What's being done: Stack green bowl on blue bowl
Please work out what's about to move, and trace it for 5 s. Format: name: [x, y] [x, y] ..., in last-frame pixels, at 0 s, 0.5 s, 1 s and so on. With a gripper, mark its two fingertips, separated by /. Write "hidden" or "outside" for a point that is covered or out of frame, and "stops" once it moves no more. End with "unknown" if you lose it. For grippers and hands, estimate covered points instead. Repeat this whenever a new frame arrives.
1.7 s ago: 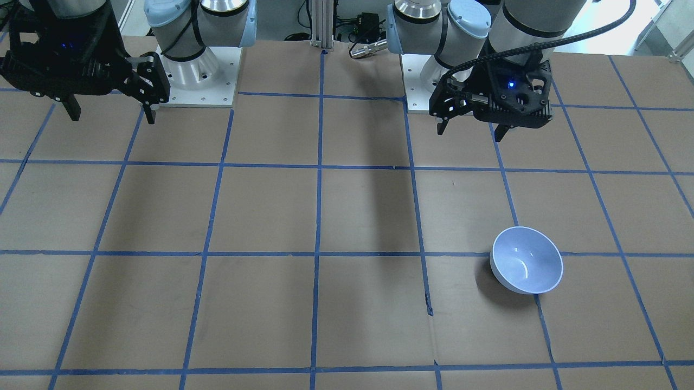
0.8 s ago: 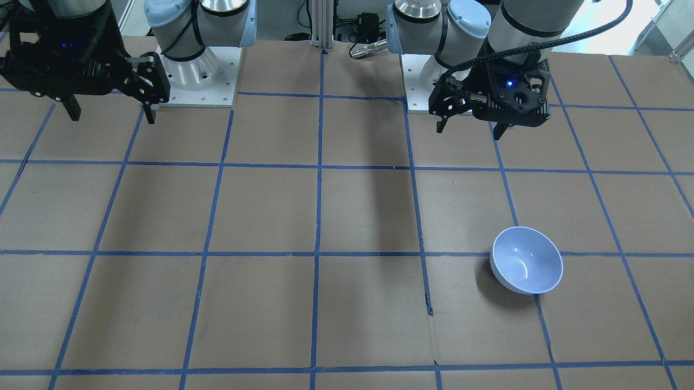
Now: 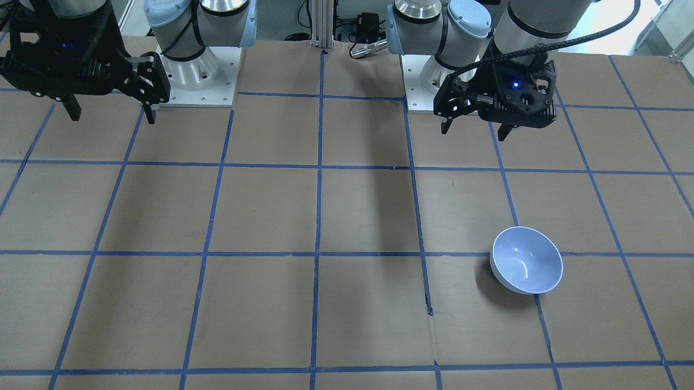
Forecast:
robot's left gripper: [496, 138]/[444, 131] [506, 141]/[454, 133] [565, 155]/[514, 140] [637, 178]/[587, 154] outside/[686, 173] outside outside outside outside outside outside

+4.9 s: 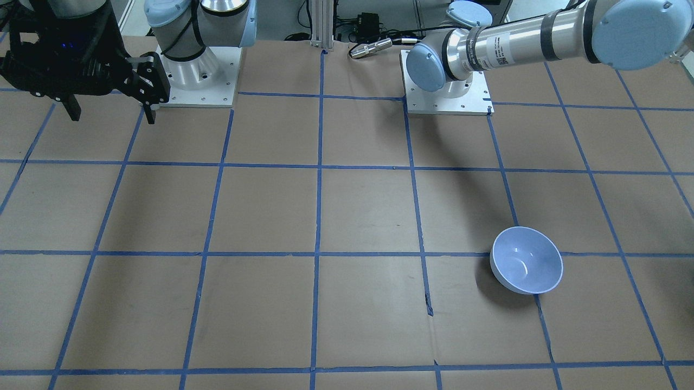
green bowl: hidden hidden hidden hidden hidden hidden hidden hidden [668, 273] [620, 264] [565, 254]
robot's left gripper: outside outside outside outside outside outside outside outside [645, 245]/[642, 243] [564, 227]/[561, 225] [530, 228]/[528, 226]

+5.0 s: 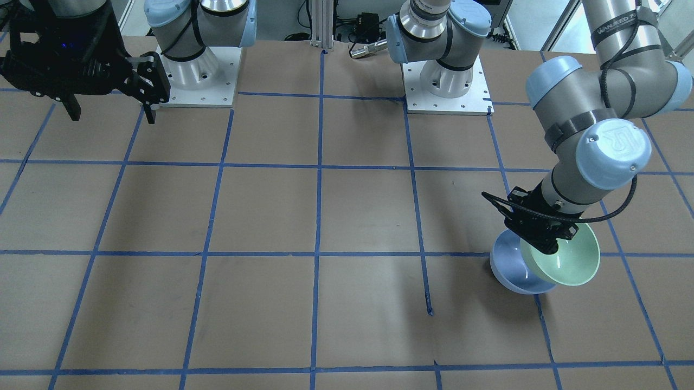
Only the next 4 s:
green bowl: [560, 253] [547, 255] [533, 257] stops
robot's left gripper: [527, 228]/[525, 226] [513, 230]/[511, 228] [517, 231]/[510, 226] [536, 234]/[497, 211] [519, 209]/[470, 196] [504, 171]/[452, 163] [492, 144]/[440, 140] stops

